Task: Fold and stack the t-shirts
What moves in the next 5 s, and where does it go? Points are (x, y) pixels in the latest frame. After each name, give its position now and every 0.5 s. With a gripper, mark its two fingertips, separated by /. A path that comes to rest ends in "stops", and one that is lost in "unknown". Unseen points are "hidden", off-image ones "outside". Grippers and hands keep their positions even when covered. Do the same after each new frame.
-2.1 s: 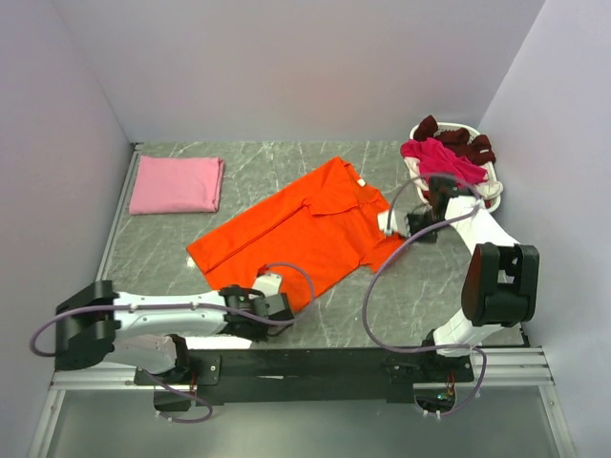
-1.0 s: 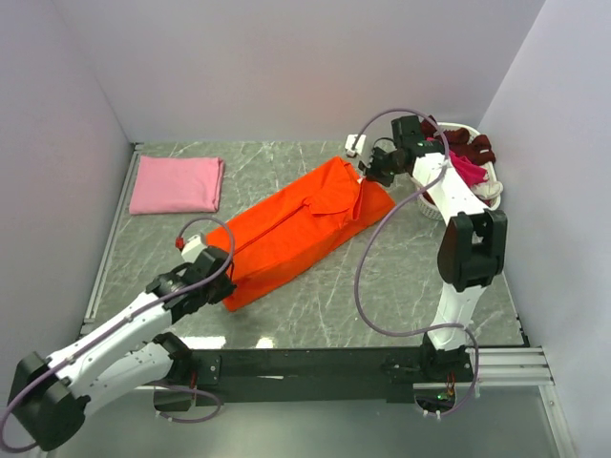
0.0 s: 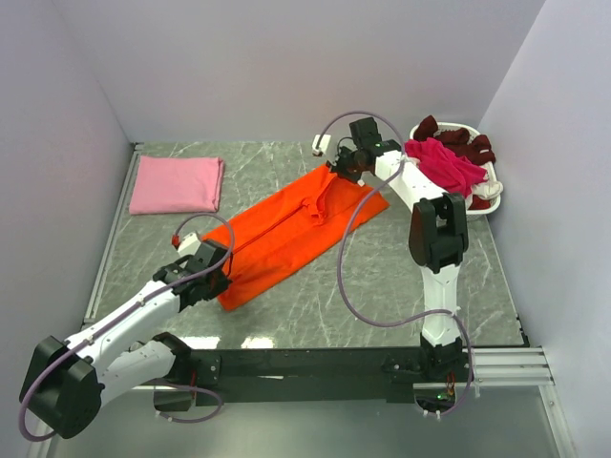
orange t-shirt: (287, 234) (287, 234) (287, 232) (287, 232) (290, 237) (307, 268) (308, 271) (308, 271) (305, 267) (295, 250) (291, 242)
robot's left gripper: (223, 284)/(223, 284) (206, 283)/(227, 267) (176, 233)/(206, 224) (162, 242)/(194, 234) (162, 242)/(195, 235) (228, 226)/(258, 226) (292, 198)/(309, 197) (293, 198)/(300, 198) (295, 198)/(295, 198) (263, 178)/(271, 173) (207, 145)/(238, 140)
robot's right gripper: (340, 177)/(340, 177) (322, 170)/(327, 163) (294, 262)/(287, 243) (265, 294)/(257, 277) (263, 290)/(263, 290) (339, 324)/(331, 314) (368, 271)/(374, 252) (370, 246)/(378, 235) (371, 247)/(379, 237) (362, 231)/(373, 229) (328, 217)/(338, 219)

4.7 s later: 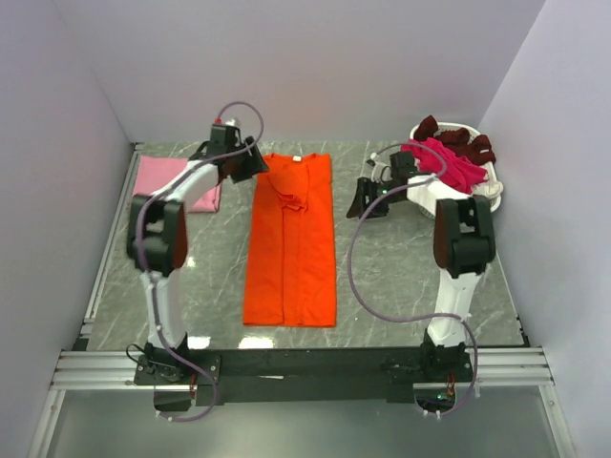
orange t-shirt: (291, 242) (291, 242) (301, 240) (327, 234) (327, 234) (327, 234) (327, 234) (325, 225) (323, 213) (322, 201) (322, 194)
robot's left gripper: (252, 175)/(268, 168) (195, 173)/(227, 175) (224, 213)/(248, 231) (280, 261)/(289, 291) (294, 293)/(292, 318) (300, 304)/(297, 322) (300, 308)/(300, 308) (297, 308)/(297, 308) (294, 262)/(294, 262) (294, 197)/(294, 197) (296, 188)/(296, 188)
robot's right gripper: (346, 217)/(357, 218) (328, 219)/(334, 220) (334, 219)/(334, 219) (364, 204)/(366, 204) (372, 229)/(389, 210) (365, 309)/(361, 284) (361, 324)/(353, 300) (356, 305)/(356, 305) (352, 258)/(352, 258) (347, 201)/(347, 201) (344, 186)/(344, 186)

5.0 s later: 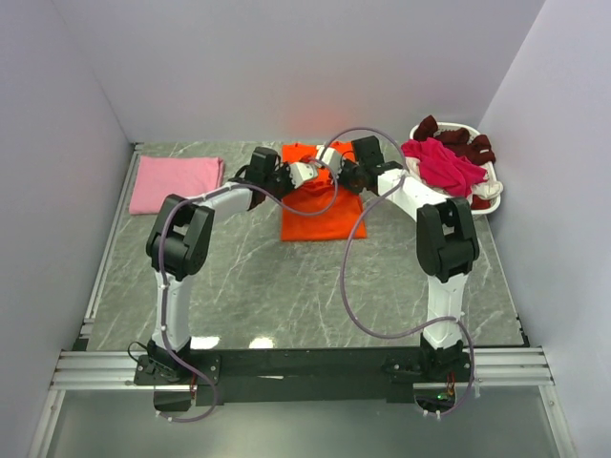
orange t-shirt: (322, 194) (322, 193) (321, 192) (321, 191) (322, 195) (324, 213) (327, 256) (321, 252) (315, 247) (317, 239) (318, 252)
robot's left gripper: (295, 186)/(296, 187) (262, 161)/(280, 186) (288, 229)/(290, 253) (291, 226)/(292, 237) (291, 230)/(291, 230) (293, 256)/(293, 256) (305, 300)/(305, 300) (293, 282)/(293, 282) (278, 244)/(278, 244) (283, 223)/(283, 223) (288, 279)/(288, 279)
robot's right gripper: (344, 185)/(344, 185) (353, 187)/(364, 170) (350, 245)/(348, 224) (348, 241)/(346, 223) (347, 231)/(347, 231) (355, 254)/(355, 254) (375, 293)/(375, 293) (361, 257)/(361, 257) (339, 219)/(339, 219) (346, 214)/(346, 214) (357, 269)/(357, 269)

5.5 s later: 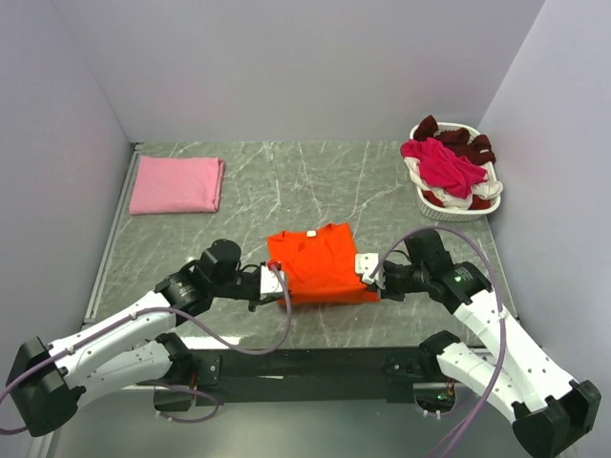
orange t-shirt: (319, 267) (318, 260) (314, 246) (312, 233) (312, 225) (313, 222) (316, 222) (322, 220) stops
robot's left gripper: (292, 295)/(292, 295) (282, 253)/(282, 253) (275, 224)/(275, 224) (278, 209)/(278, 209) (281, 189)/(286, 195) (258, 161)/(281, 172) (286, 216)/(299, 219) (283, 226)/(298, 229) (283, 224)/(298, 226) (284, 190)/(302, 195) (280, 204)/(298, 208)
robot's right gripper: (365, 288)/(365, 288) (353, 243)/(353, 243) (340, 213)/(340, 213) (340, 204)/(340, 204) (345, 200)/(351, 192) (356, 193)/(367, 187) (337, 204)/(337, 204) (358, 213)/(358, 213) (378, 213)/(378, 213) (357, 196)/(357, 196) (359, 227)/(359, 227)

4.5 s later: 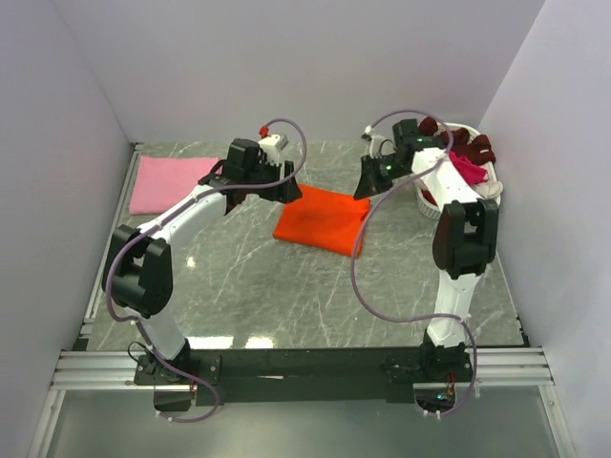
orange t-shirt: (323, 219) (323, 219) (323, 219) (326, 221) (331, 223) (297, 211) (243, 193) (223, 183) (215, 172) (204, 166) (194, 169)
robot's left gripper: (284, 191)/(302, 196) (279, 204)/(298, 208) (274, 199)/(293, 198) (287, 215)/(303, 212) (311, 224)/(311, 224) (271, 197)/(271, 197) (213, 180)/(213, 180) (199, 162)/(199, 162) (192, 148)/(192, 148) (178, 144)/(178, 144) (162, 151)/(162, 151)
robot's right gripper: (355, 199)/(355, 199) (359, 229)/(360, 229) (363, 221)/(370, 219) (365, 231)/(372, 224) (371, 228)/(377, 222) (377, 227)/(384, 221) (377, 229)/(383, 222) (376, 232)/(382, 225) stops

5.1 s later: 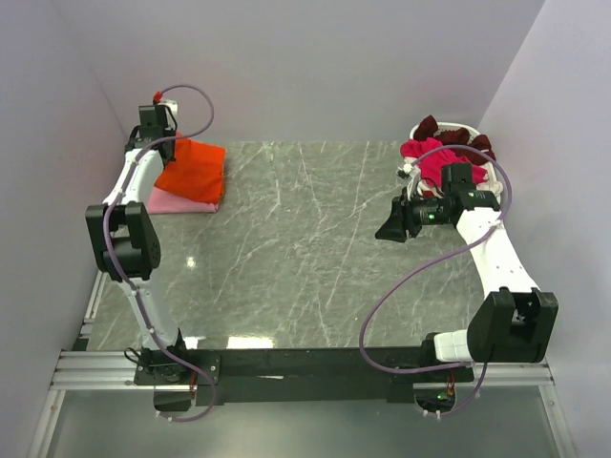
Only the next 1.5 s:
robot's left gripper: (159, 155)/(159, 155) (116, 159)/(145, 151) (153, 166)/(185, 161) (180, 214)/(209, 214)
robot's right gripper: (375, 235)/(381, 228) (379, 233)/(386, 227) (406, 215)/(427, 206) (454, 205)/(490, 212)

